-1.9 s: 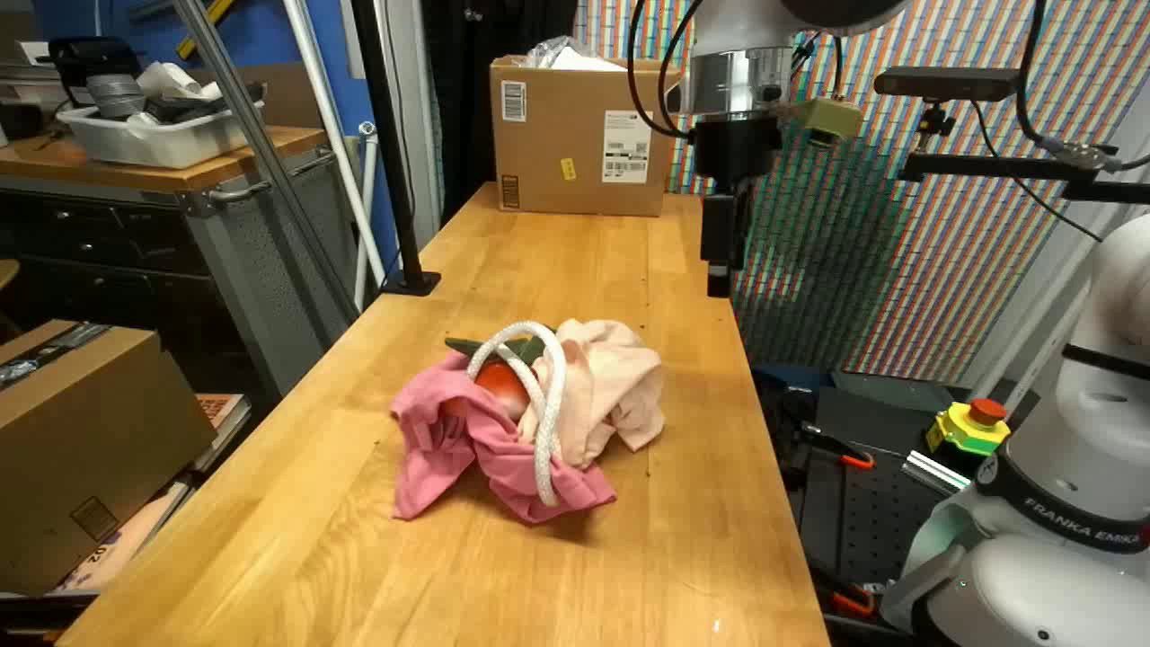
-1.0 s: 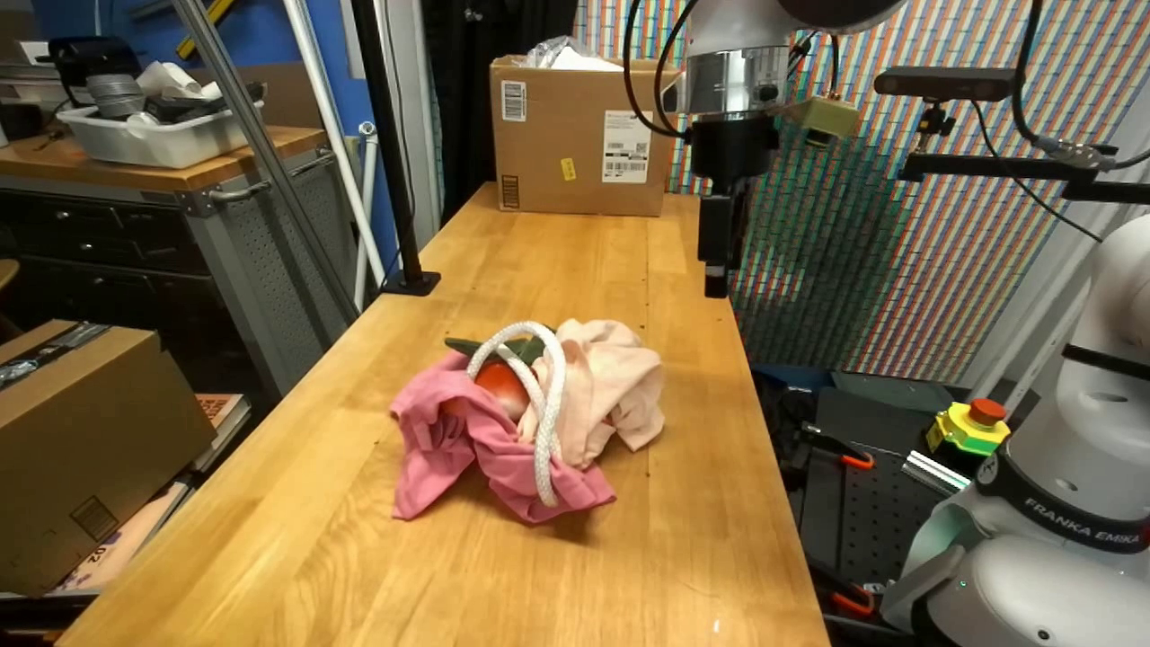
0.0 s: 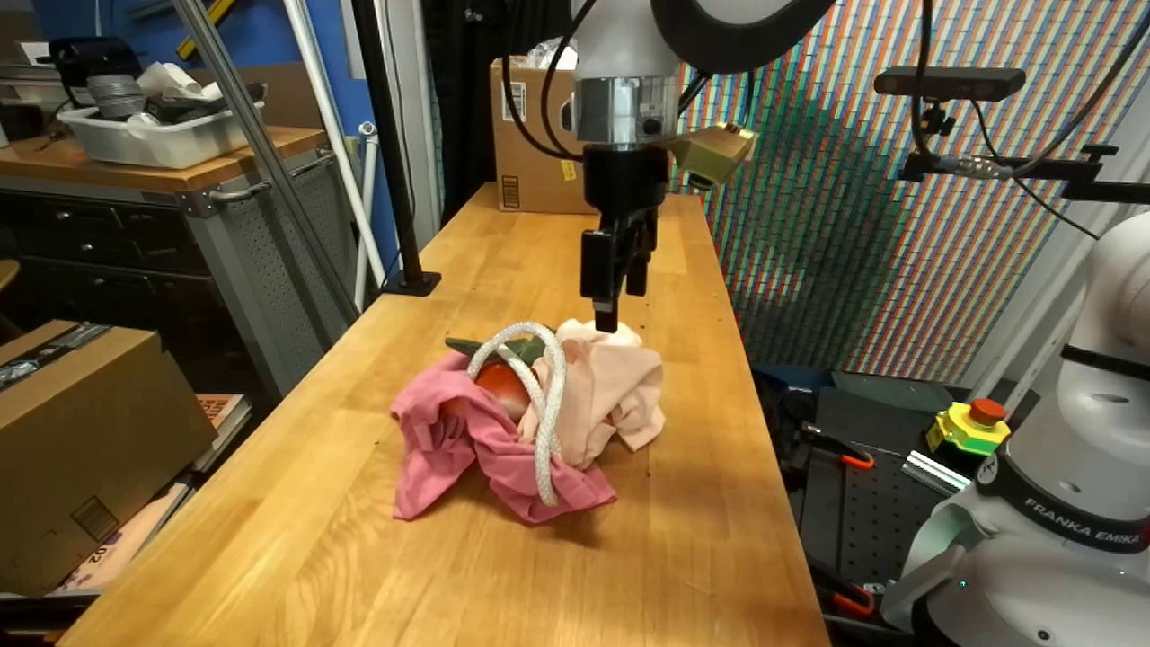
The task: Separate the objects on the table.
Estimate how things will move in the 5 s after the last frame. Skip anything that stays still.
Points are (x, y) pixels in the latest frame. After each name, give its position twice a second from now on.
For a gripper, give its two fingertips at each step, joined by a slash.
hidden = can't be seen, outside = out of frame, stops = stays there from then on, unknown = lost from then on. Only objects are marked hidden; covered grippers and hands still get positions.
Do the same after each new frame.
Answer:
white rope: (525, 395) (525, 395) (525, 395) (525, 395) (525, 395) (526, 395) (525, 373) (524, 349) (523, 325) (527, 242) (532, 159)
gripper: (636, 292)/(610, 327) (586, 322)/(546, 353) (564, 341)/(519, 375) (561, 332)/(516, 369) (559, 326)/(512, 363) (551, 339)/(525, 360) (540, 349)/(536, 352) (539, 328)/(535, 331) (541, 248)/(536, 251) (558, 159)/(553, 161) (550, 41)/(545, 42)

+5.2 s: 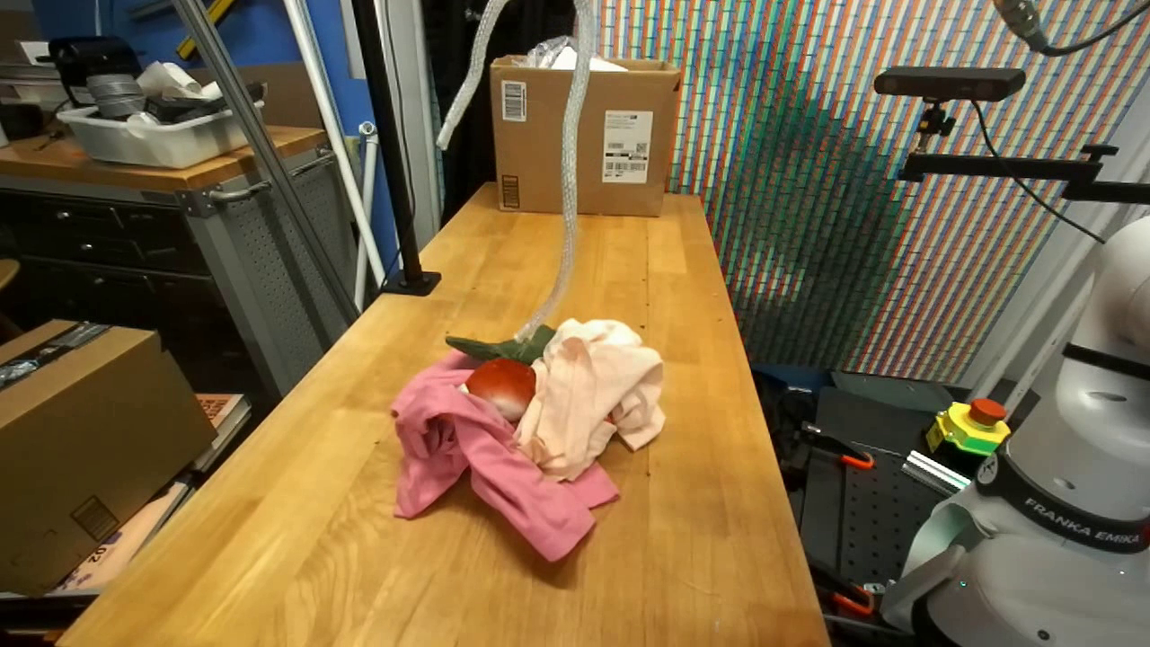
white rope: (534, 126) (577, 111) (616, 102) (623, 128) (633, 187) (643, 270) stops
gripper: (559, 9)/(554, 9) outside (647, 3)/(642, 3) (652, 49)/(648, 49) (657, 71)/(637, 70) (668, 82)/(620, 85) (647, 130)/(596, 136) (662, 215)/(627, 233) (661, 292)/(653, 325) (631, 311)/(645, 353) (594, 316)/(606, 361)

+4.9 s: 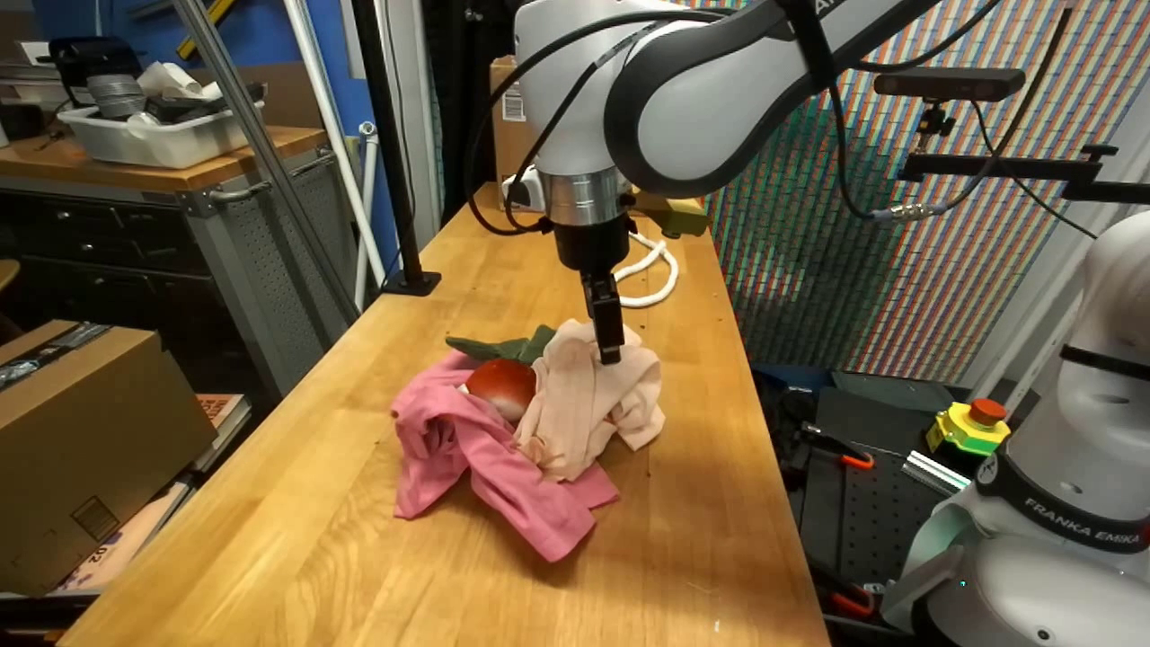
peach shirt: (591, 395) (591, 395) (591, 395) (591, 395) (590, 391) (560, 321) (543, 267) (531, 219) (520, 194) (509, 171) (498, 147)
gripper: (598, 313)/(610, 357) (597, 338)/(605, 379) (607, 357)/(617, 398) (614, 373)/(620, 395) (613, 370)/(614, 374) (584, 297)/(584, 300) (544, 217)/(542, 219) (543, 145)/(540, 147) (541, 97)/(536, 98) (536, 83)/(531, 84) (512, 75)/(507, 75)

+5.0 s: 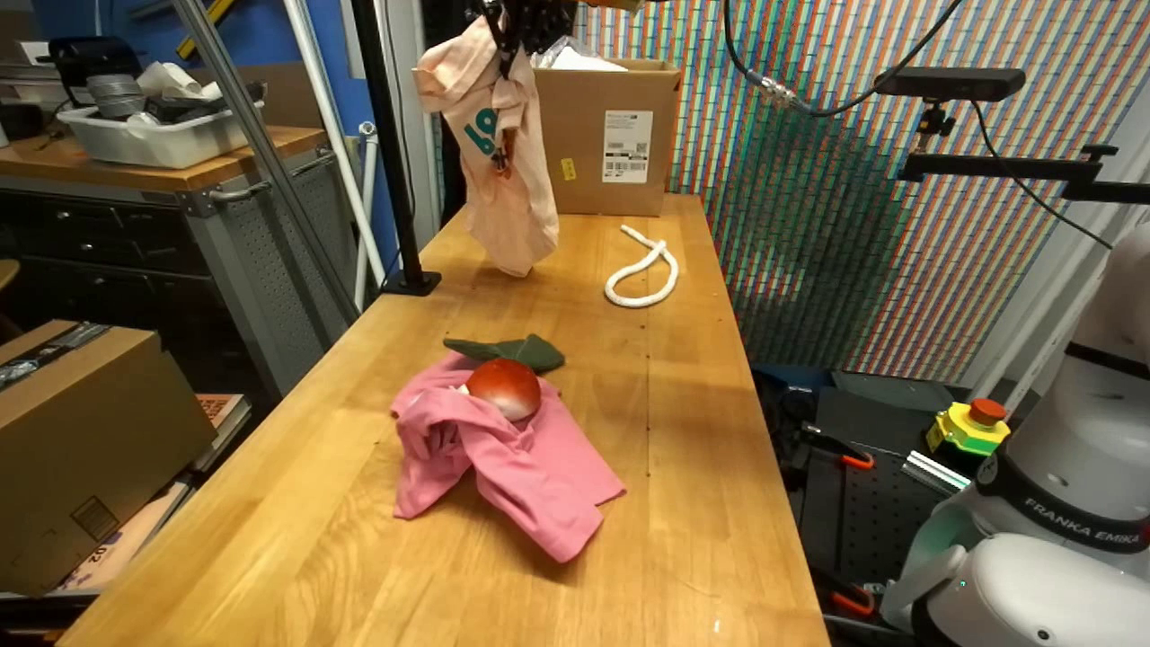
peach shirt: (498, 147) (500, 177) (503, 246) stops
gripper: (512, 75)/(507, 75) (509, 98)/(504, 97) (534, 123)/(502, 125) (565, 150)/(518, 161) (599, 216)/(565, 234) (618, 293)/(611, 323) (578, 328)/(579, 367) (530, 336)/(528, 381) (516, 349)/(515, 397) (510, 363)/(509, 408) (505, 375)/(504, 393)

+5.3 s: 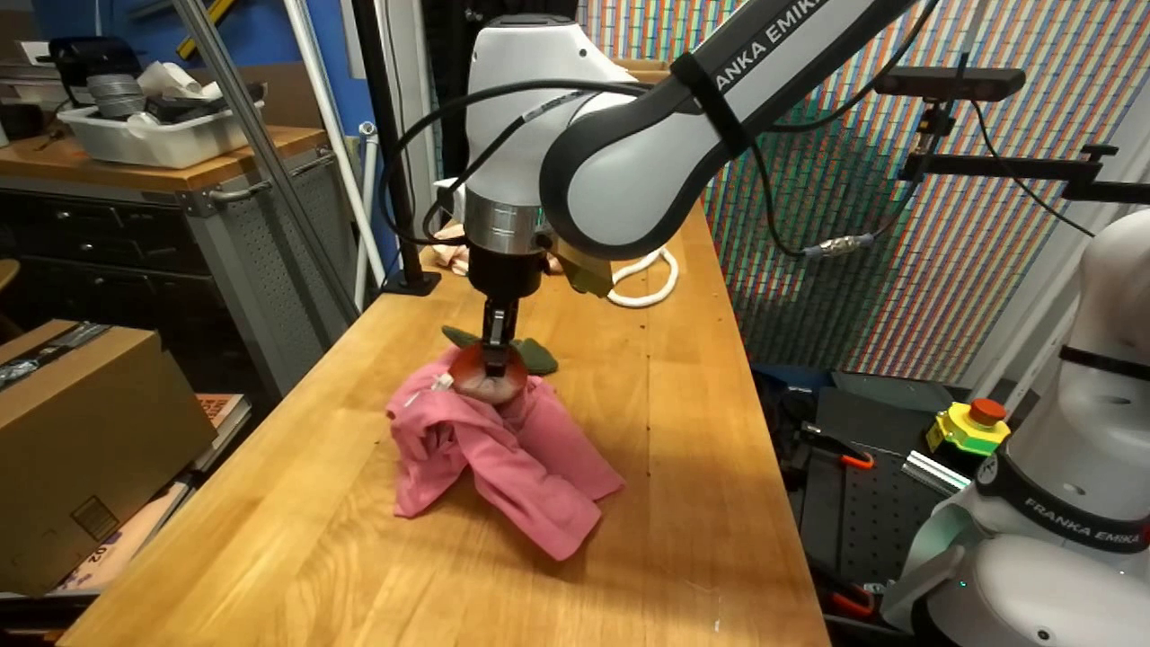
red plush radish with green leaves: (496, 365) (480, 327) (480, 304) (481, 309) (482, 314) stops
gripper: (496, 365)/(495, 373) (481, 318)/(479, 326) (482, 291)/(478, 299) (481, 297)/(477, 304) (485, 311)/(478, 322) (498, 302)/(476, 339) (495, 298)/(467, 351) (488, 338)/(469, 387) (505, 371)/(499, 412) (490, 387)/(483, 431) (463, 386)/(455, 433)

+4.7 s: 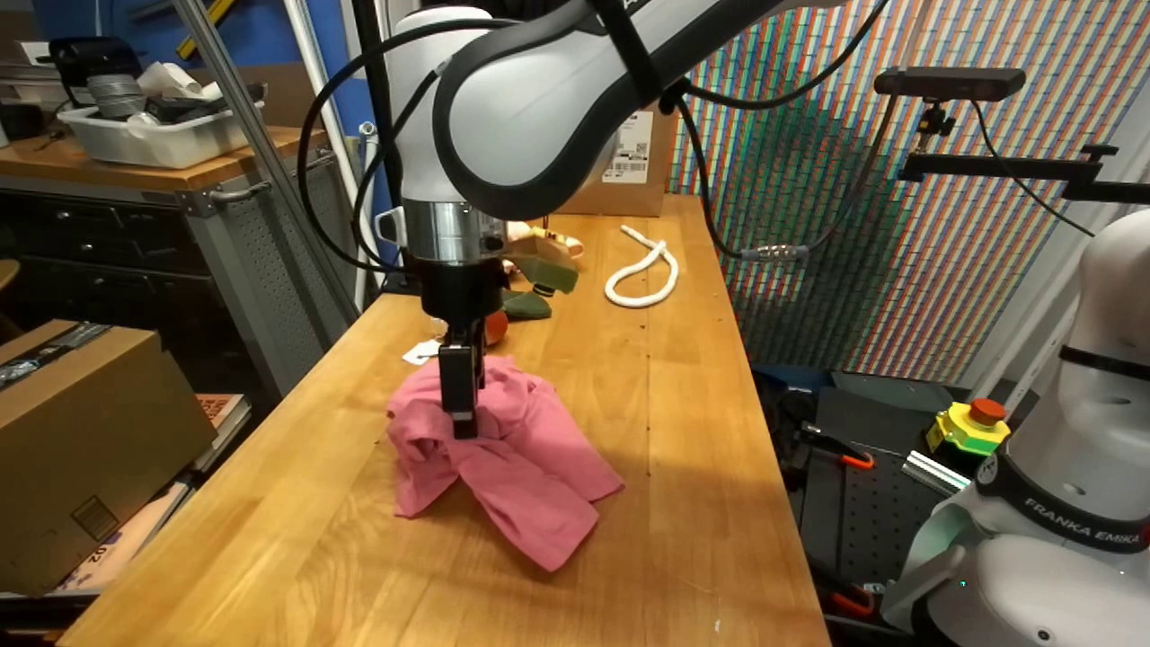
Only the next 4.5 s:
pink shirt: (501, 455) (501, 457) (500, 460) (506, 461) (536, 468) (580, 485) (606, 502) (635, 516) stops
gripper: (475, 387)/(468, 433) (453, 386)/(444, 433) (457, 406)/(448, 454) (475, 426)/(468, 459) (508, 447)/(507, 452) (563, 450)/(563, 454) (589, 467)/(589, 470) (622, 473)/(622, 476) (644, 460)/(648, 474) (643, 409)/(654, 426)

